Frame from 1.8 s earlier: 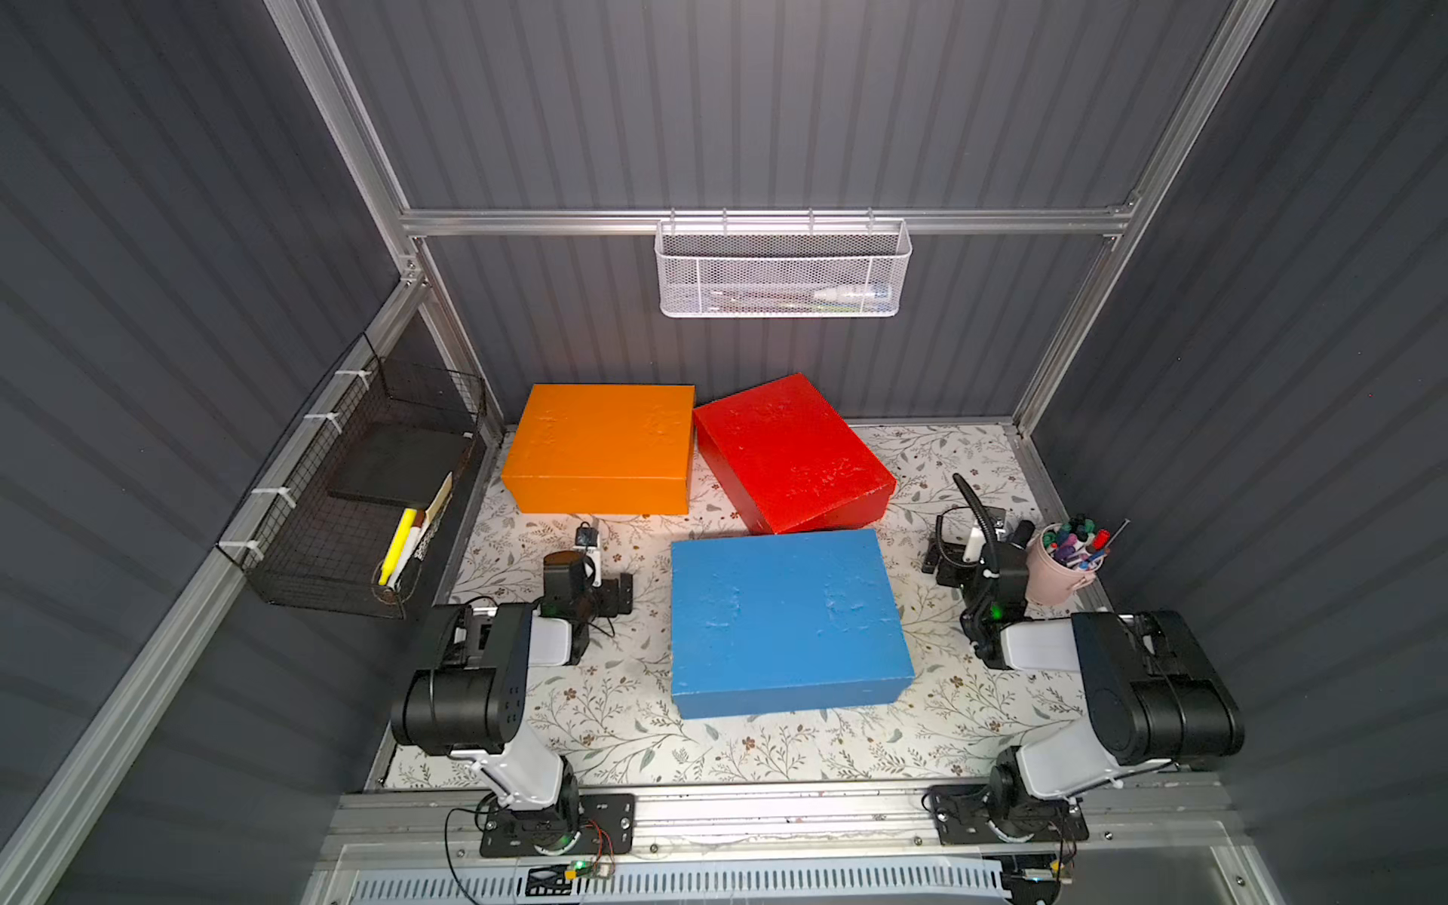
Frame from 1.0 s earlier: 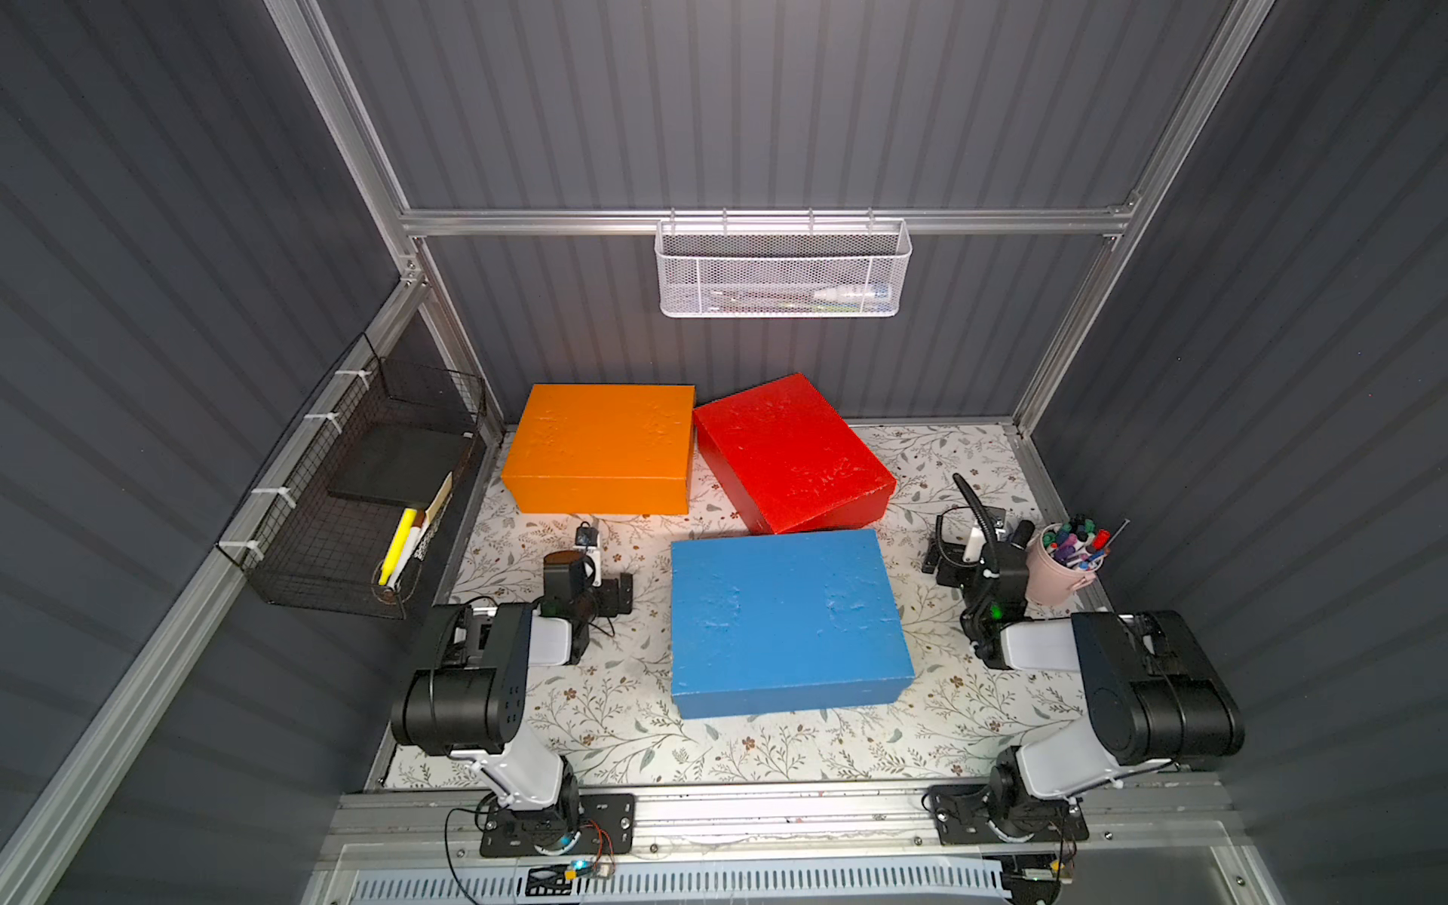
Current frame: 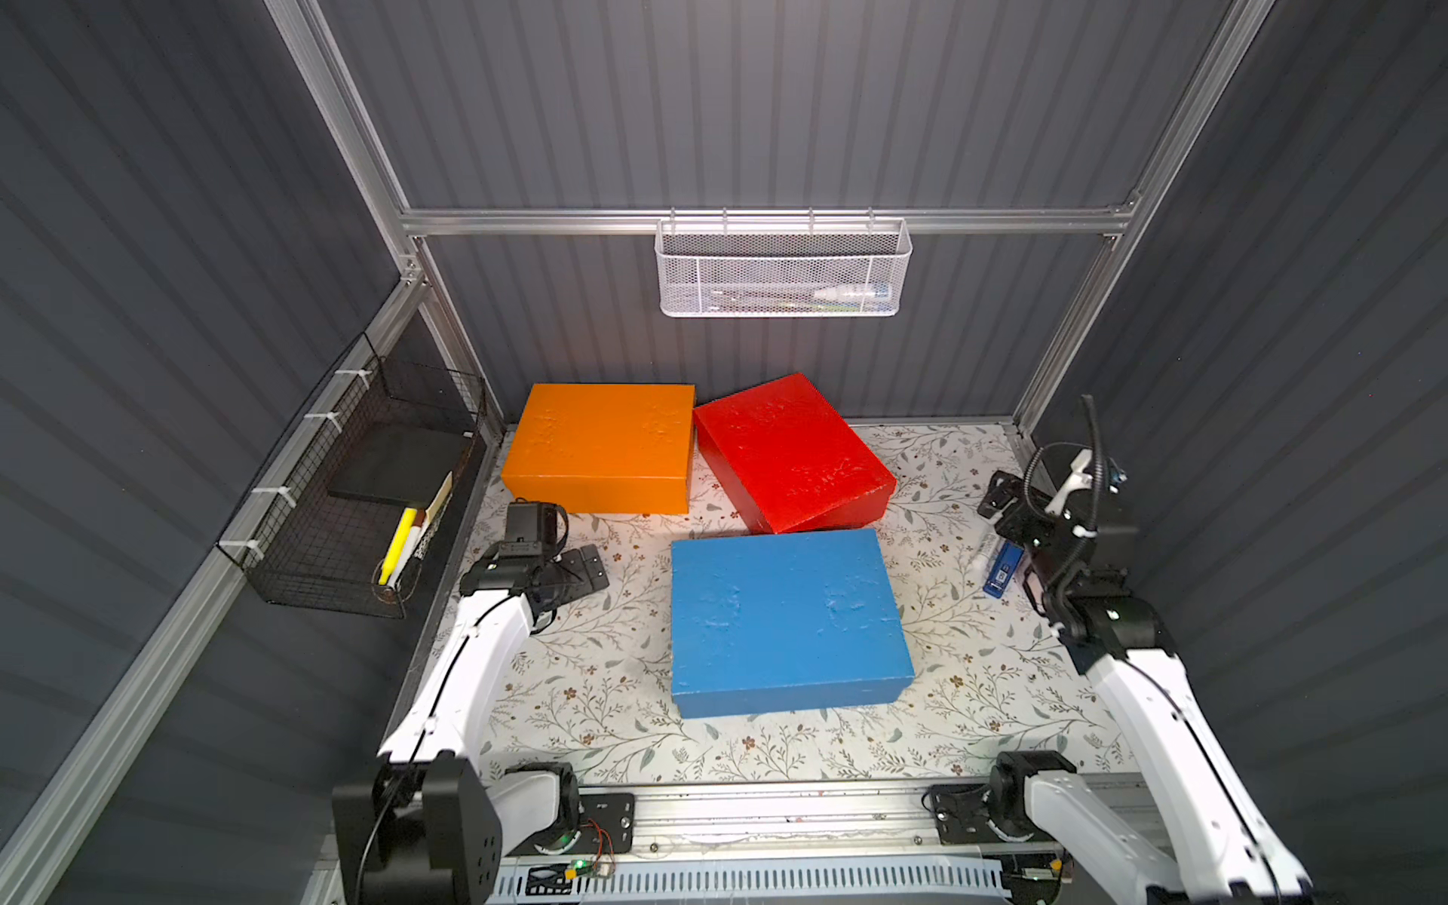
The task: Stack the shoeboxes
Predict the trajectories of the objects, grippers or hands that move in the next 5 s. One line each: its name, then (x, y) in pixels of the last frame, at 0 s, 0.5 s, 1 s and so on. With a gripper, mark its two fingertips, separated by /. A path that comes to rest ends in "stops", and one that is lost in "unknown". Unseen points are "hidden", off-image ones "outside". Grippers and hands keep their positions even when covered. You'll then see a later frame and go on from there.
red shoebox: (794, 457) (794, 457) (794, 457) (794, 457) (794, 457) (808, 457) (827, 458) (842, 459) stops
left gripper: (595, 548)/(606, 586) (609, 545)/(627, 578) (623, 542)/(648, 571) (636, 541)/(663, 568) (679, 480)/(706, 505) (741, 466)/(767, 492) (800, 467)/(824, 496) (824, 473)/(845, 505) (796, 457)/(814, 487) (746, 443)/(768, 471) (695, 433)/(729, 457)
right gripper: (998, 473)/(980, 509) (953, 481)/(938, 518) (907, 490)/(897, 526) (909, 471)/(903, 505) (912, 450)/(891, 471) (910, 452)/(889, 472) (923, 453)/(901, 473) (945, 456)/(925, 476) (953, 456)/(932, 477) stops

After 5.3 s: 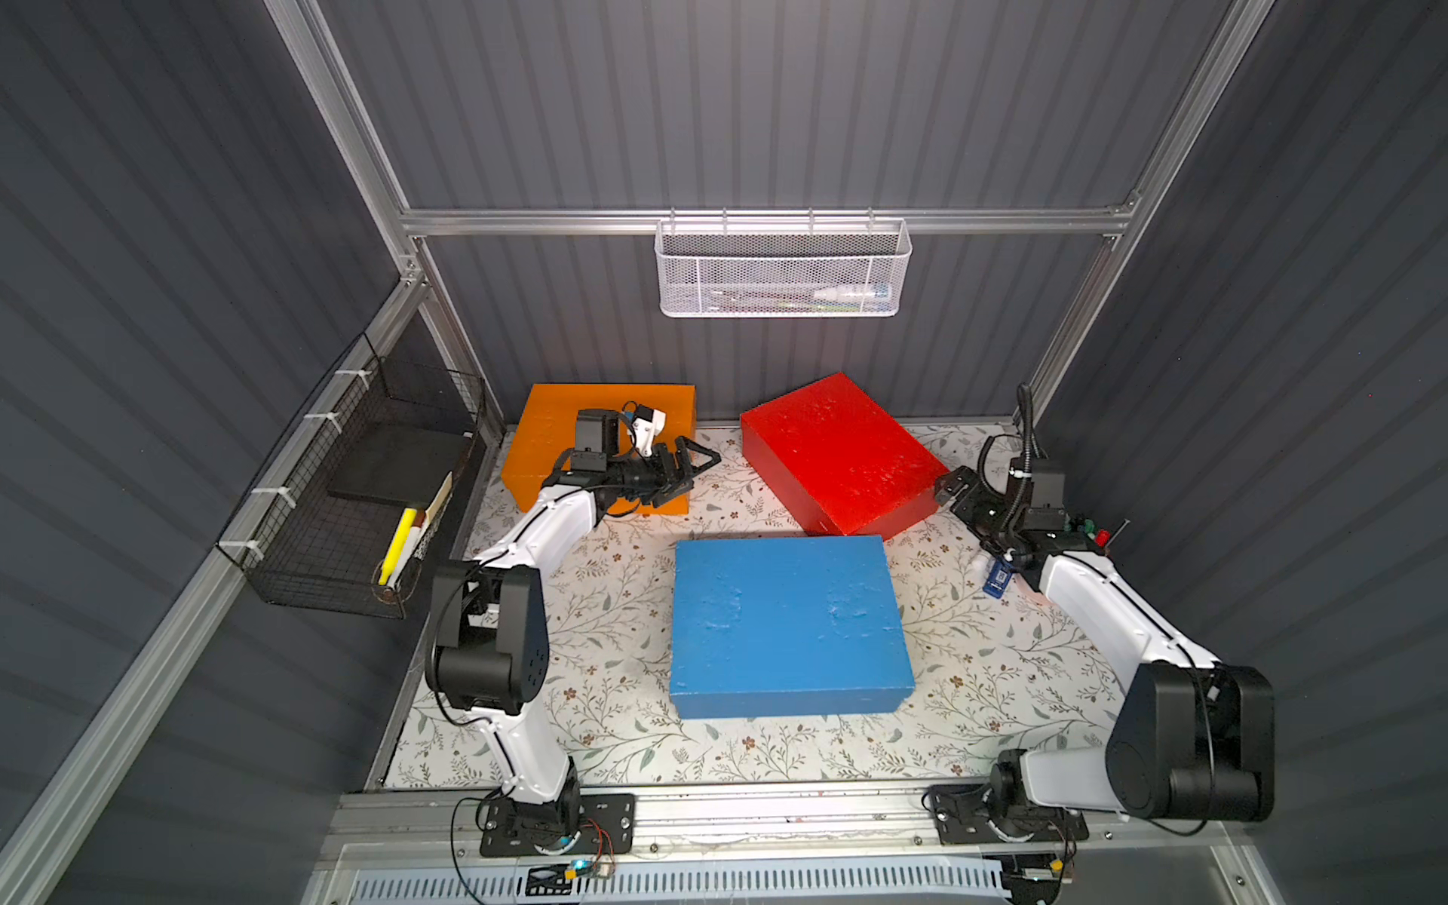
red shoebox: (842, 459) (842, 459) (842, 459) (842, 459) (845, 465) (846, 479) (842, 491) (837, 493) (817, 501) (807, 505) (803, 507)
left gripper: (683, 439)/(720, 459) (713, 426)/(734, 447) (742, 413)/(748, 435) (764, 411)/(756, 434) (775, 425)/(755, 451) (775, 447)/(750, 473) (773, 462)/(749, 486) (766, 469)/(751, 490) (740, 491)/(757, 514) (730, 502)/(743, 527) (721, 505)/(732, 532)
right gripper: (959, 468)/(937, 491) (954, 470)/(931, 491) (948, 472)/(925, 491) (939, 465)/(915, 483) (934, 454)/(911, 472) (935, 448)/(912, 467) (931, 446)/(909, 467) (920, 445)/(900, 470) (889, 443)/(869, 466) (878, 443)/(859, 468) (892, 436)/(871, 459)

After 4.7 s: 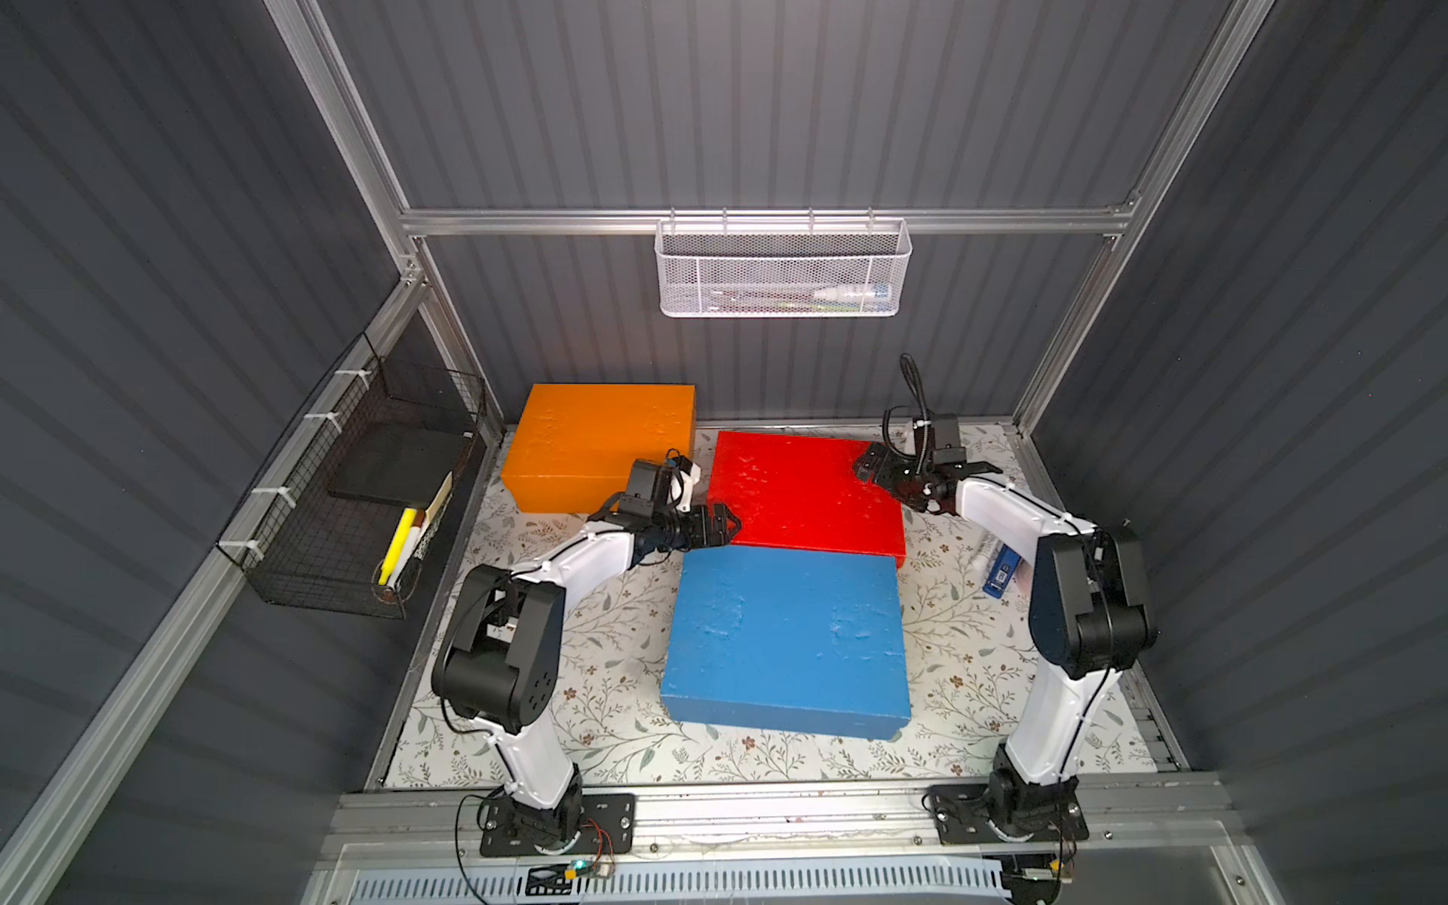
blue shoebox: (787, 640) (787, 640) (787, 640) (787, 640) (787, 640) (787, 640) (787, 638) (789, 645) (786, 642) (785, 606) (787, 550)
left gripper: (726, 507)/(738, 532) (718, 503)/(727, 532) (692, 528)/(706, 558) (667, 586)/(685, 615) (677, 605)/(705, 631) (681, 604)/(712, 631) (685, 602)/(718, 629) (695, 609)/(725, 638) (693, 613)/(723, 642) (688, 584)/(720, 613) (692, 523)/(722, 550)
right gripper: (873, 443)/(855, 468) (904, 432)/(882, 453) (901, 481)/(895, 510) (877, 569)/(891, 608) (862, 611)/(877, 648) (860, 619)/(872, 654) (849, 618)/(860, 652) (848, 625)/(858, 661) (847, 621)/(856, 663) (848, 593)/(860, 638) (848, 541)/(853, 593)

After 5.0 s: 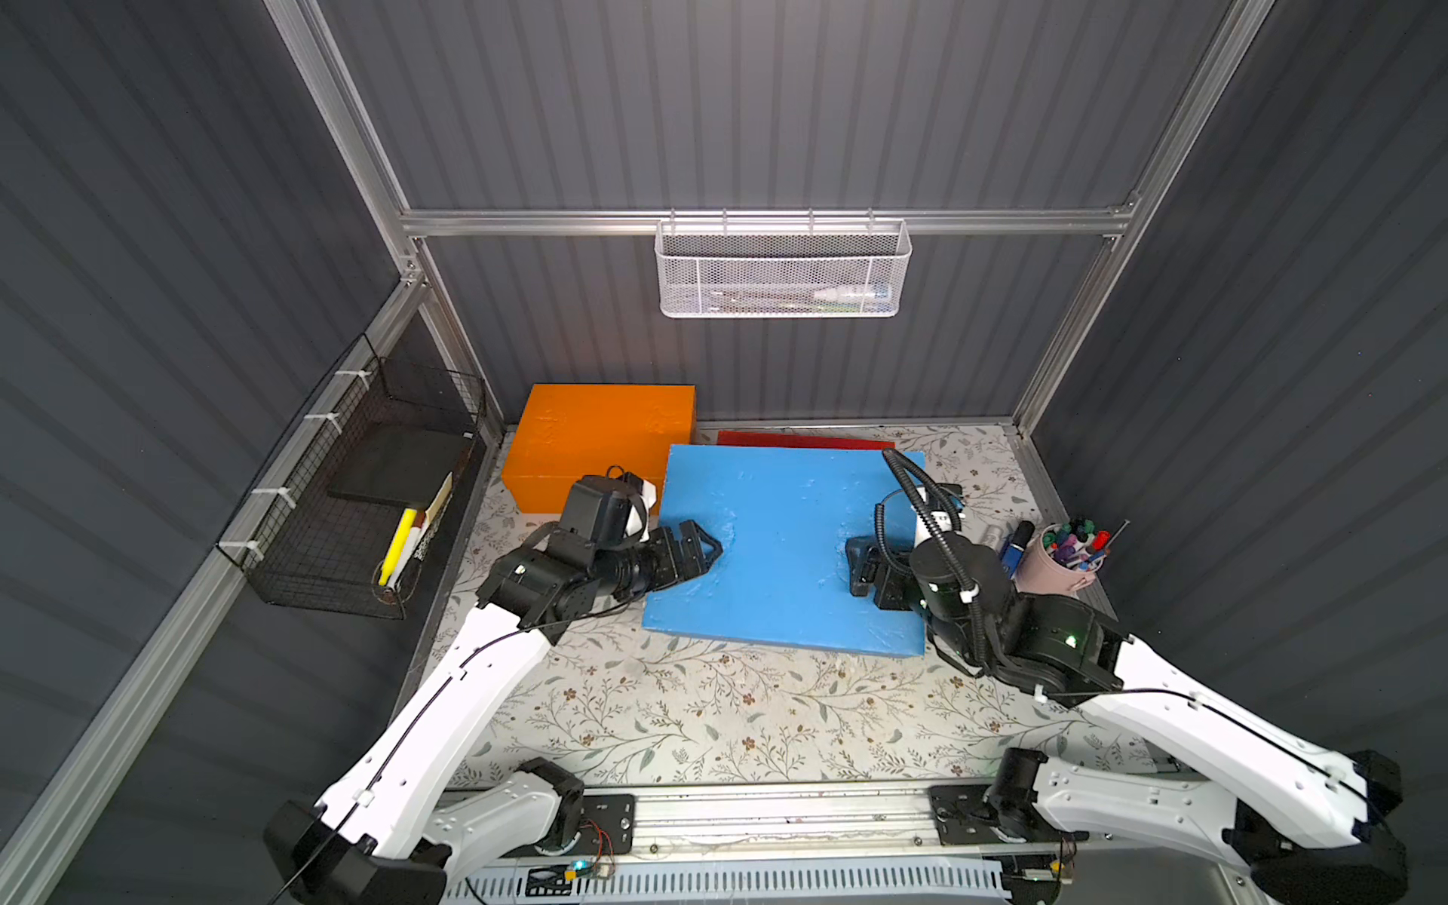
blue shoebox: (787, 550) (801, 514) (799, 495) (801, 486) stops
left gripper: (692, 523)/(722, 550) (720, 464)/(741, 496) (711, 443)/(736, 474) (701, 432)/(728, 464) (684, 432)/(712, 462) (659, 490)/(690, 515) (637, 575)/(671, 594) (647, 580)/(681, 600) (658, 557)/(690, 579) (669, 531)/(694, 553) (675, 517)/(697, 537)
right gripper: (848, 541)/(853, 593) (861, 491)/(858, 529) (866, 459)/(858, 492) (876, 439)/(866, 473) (898, 441)/(886, 474) (920, 491)/(917, 530) (929, 569)/(942, 615) (902, 584)/(914, 626) (887, 567)/(895, 604) (886, 548)/(889, 584) (886, 534)/(887, 570)

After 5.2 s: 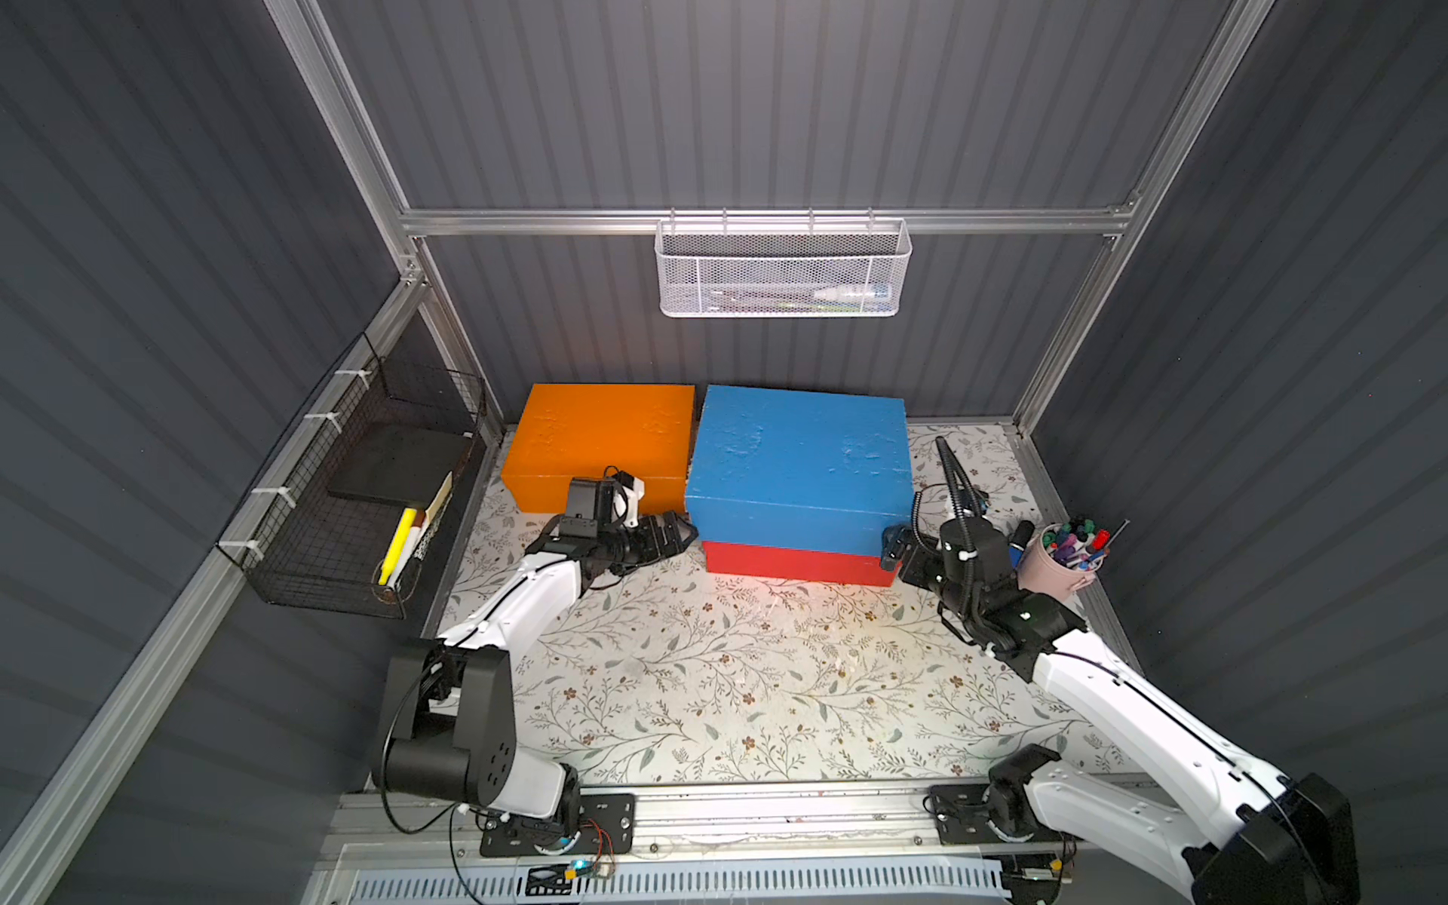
left gripper: (677, 514)/(697, 534) (677, 514)/(697, 534) (674, 511)/(695, 532) (674, 502)/(697, 523) (658, 466)/(685, 484) (684, 435)/(709, 458) (714, 436)/(741, 461) (718, 434)/(745, 459) (711, 431)/(734, 459) (674, 417)/(683, 457) (674, 421)/(682, 459)
right gripper: (885, 529)/(885, 566) (889, 525)/(889, 563) (889, 527)/(889, 563) (901, 514)/(898, 552) (903, 475)/(905, 511) (895, 470)/(895, 502) (901, 468)/(901, 500) (901, 468)/(903, 500) (905, 467)/(910, 500) (926, 465)/(930, 503) (928, 470)/(931, 508)

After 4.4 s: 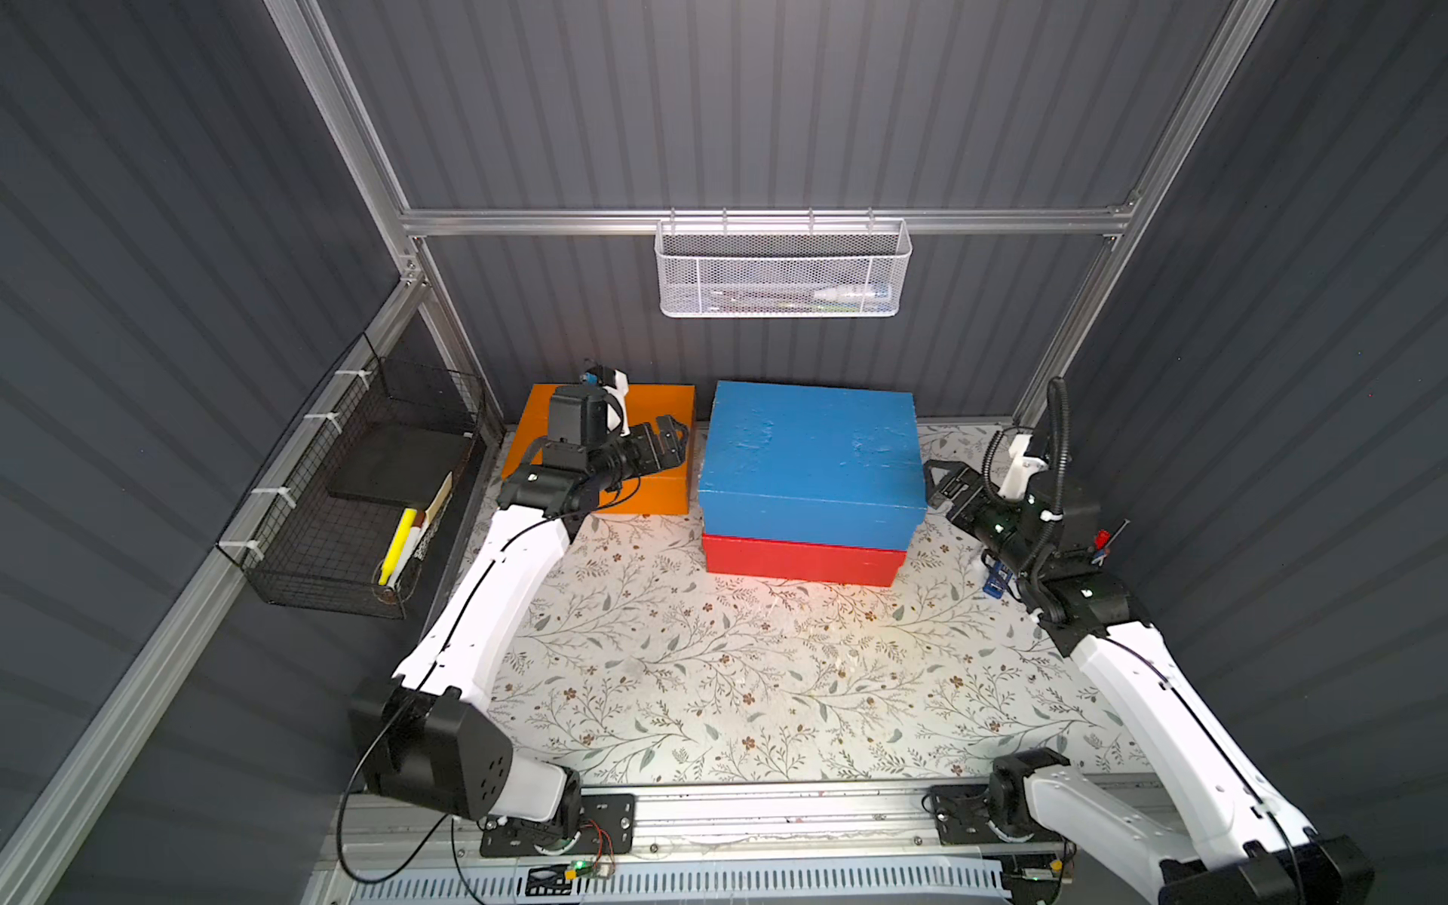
orange shoebox: (600, 448) (600, 448) (600, 448) (600, 448) (598, 451) (559, 473) (525, 523) (527, 526) (525, 540) (524, 566) (529, 607)
left gripper: (674, 416)/(683, 457) (674, 421)/(682, 459) (674, 425)/(682, 460) (680, 430)/(686, 463) (690, 445)/(691, 475) (670, 477)/(670, 507) (652, 498)/(656, 532) (632, 424)/(640, 453) (623, 422)/(635, 452) (626, 454)/(641, 486) (642, 498)/(659, 530)
right gripper: (925, 464)/(930, 502) (928, 469)/(931, 507) (931, 474)/(932, 512) (931, 477)/(931, 516) (930, 477)/(930, 516) (930, 477)/(930, 516) (928, 480)/(930, 518) (928, 480)/(930, 518) (926, 481)/(930, 519) (899, 498)/(907, 540) (834, 539)/(851, 588)

